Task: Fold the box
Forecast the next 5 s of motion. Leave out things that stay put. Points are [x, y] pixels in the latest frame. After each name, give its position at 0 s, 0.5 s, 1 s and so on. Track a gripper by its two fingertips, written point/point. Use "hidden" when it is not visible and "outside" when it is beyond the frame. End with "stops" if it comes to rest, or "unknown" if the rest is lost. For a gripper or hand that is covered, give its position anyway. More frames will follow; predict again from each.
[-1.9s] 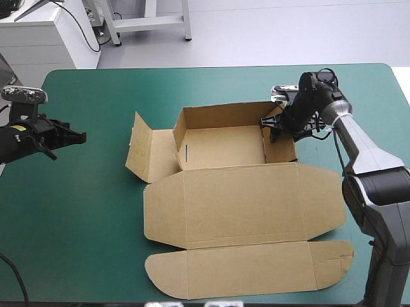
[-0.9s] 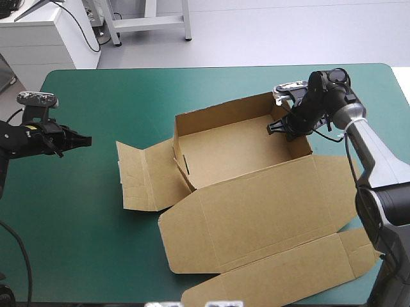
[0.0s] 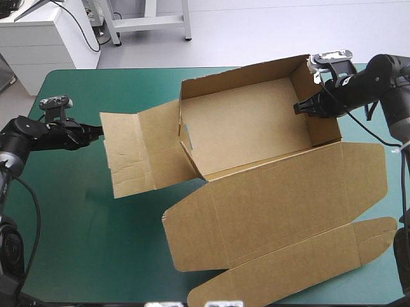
brown cardboard box: [252, 180] [234, 171] [252, 174] [265, 175] [270, 177] [271, 176] [270, 173] [270, 161] [266, 154] [266, 153] [260, 150]
left gripper: [104, 129]/[104, 131] [127, 135]/[127, 137] [152, 126]/[152, 129] [174, 123]/[174, 126] [184, 124]/[184, 127] [192, 120]/[192, 123] [201, 114]/[201, 118] [205, 115]/[205, 119] [197, 112]/[198, 116] [192, 110]/[194, 113] [181, 107]/[183, 109]
right gripper: [309, 114]/[315, 112] [296, 106]/[301, 104] [294, 107]/[300, 106] [296, 109]/[302, 107] [298, 110]/[304, 108] [298, 110]/[304, 108] [298, 108]/[304, 106] [294, 93]/[300, 90] [289, 86]/[294, 84] [289, 87]/[294, 85] [292, 89]/[298, 87]

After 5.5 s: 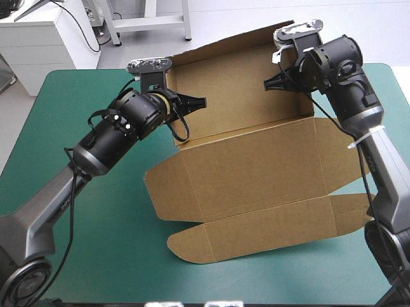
brown cardboard box: [255, 147] [251, 188] [248, 208] [247, 210] [242, 211] [240, 211] [240, 211] [240, 211] [240, 210] [265, 157] [301, 147]
left gripper: [170, 104]/[174, 105] [182, 127]/[195, 130] [184, 147]/[192, 147] [184, 148]/[192, 148] [175, 135]/[191, 136] [139, 125]/[159, 126] [96, 163]/[119, 164] [78, 214]/[103, 214] [75, 227]/[102, 227] [76, 225]/[104, 224] [73, 220]/[103, 219]
right gripper: [295, 91]/[301, 90] [294, 120]/[300, 118] [293, 149]/[298, 148] [291, 152]/[297, 151] [277, 133]/[298, 133] [280, 120]/[307, 119] [285, 134]/[312, 132] [279, 153]/[305, 151] [285, 159]/[296, 157] [315, 112]/[321, 110] [351, 109]/[355, 108]

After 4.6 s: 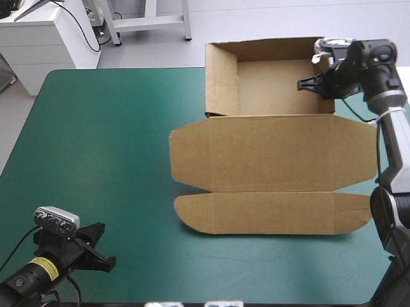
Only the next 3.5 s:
brown cardboard box: [272, 143] [310, 149] [347, 155] [365, 156] stops
left gripper: [76, 224]/[104, 224] [72, 218]/[103, 218] [68, 212]/[102, 212] stops
right gripper: [322, 98]/[329, 97] [359, 111]/[362, 111] [395, 124]/[396, 125] [408, 122]/[409, 128] outside [354, 105]/[389, 103] [356, 154]/[398, 154] [359, 206]/[406, 207]

